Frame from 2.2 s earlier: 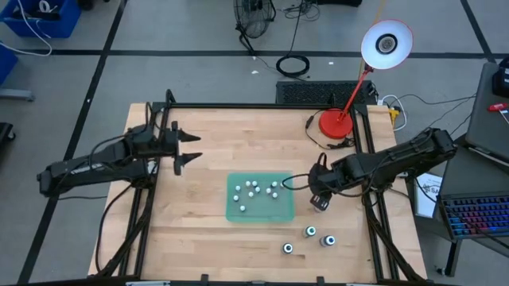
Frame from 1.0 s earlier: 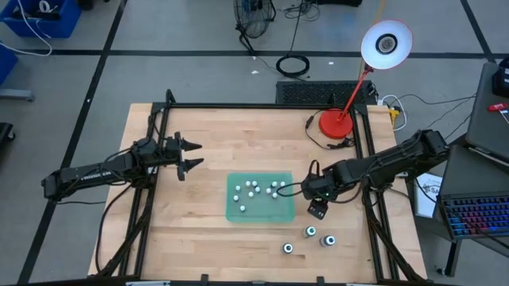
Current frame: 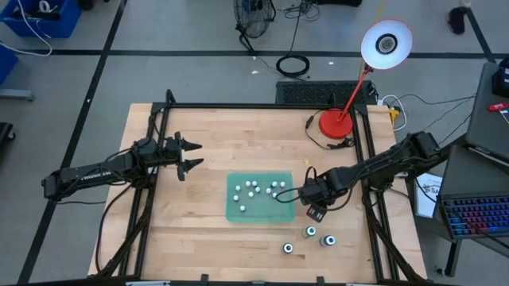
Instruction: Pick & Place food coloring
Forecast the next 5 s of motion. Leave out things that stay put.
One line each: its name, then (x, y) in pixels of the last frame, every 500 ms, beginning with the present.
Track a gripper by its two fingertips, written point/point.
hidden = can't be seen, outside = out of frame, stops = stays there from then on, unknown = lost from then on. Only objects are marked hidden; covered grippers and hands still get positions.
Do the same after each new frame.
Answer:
robot's right gripper: (318, 209)/(322, 201) (314, 204)/(316, 198) (294, 183)/(295, 176) (282, 196)/(283, 189) (284, 196)/(284, 190) (283, 197)/(285, 185) (320, 214)/(327, 205) (328, 238)/(336, 229) (323, 246)/(330, 238) (324, 247)/(328, 242) (326, 217)/(330, 211)

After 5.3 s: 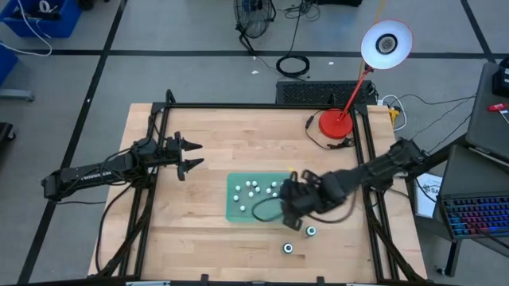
green food coloring bottle: (309, 232) (309, 232) (309, 232) (309, 232) hidden hidden hidden hidden (263, 230) hidden hidden
robot's right gripper: (289, 204)/(292, 197) (284, 205)/(286, 199) (286, 207)/(289, 197) (290, 218)/(296, 206) (306, 235)/(313, 223) (305, 235)/(312, 224) (305, 236)/(308, 230) (287, 236)/(289, 229) (256, 214)/(256, 205) (264, 199)/(265, 192) (270, 204)/(270, 198)

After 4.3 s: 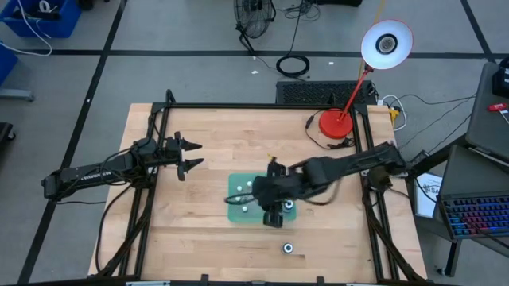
robot's right gripper: (259, 203)/(260, 195) (270, 206)/(271, 199) (265, 207)/(267, 195) (266, 232)/(266, 217) (286, 260)/(284, 246) (286, 259)/(284, 246) (286, 259)/(284, 247) (271, 260)/(269, 251) (267, 213)/(267, 204) (272, 214)/(272, 206) (270, 218)/(271, 201)

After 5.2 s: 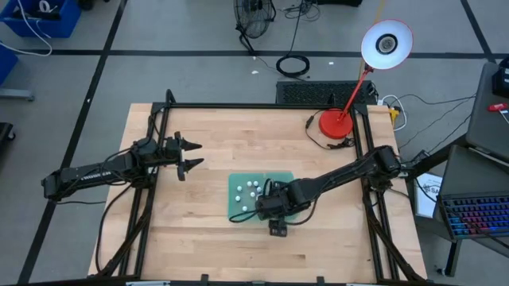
robot's right gripper: (271, 223)/(273, 205) (315, 176)/(320, 157) (314, 172)/(318, 156) (315, 177)/(316, 160) stops

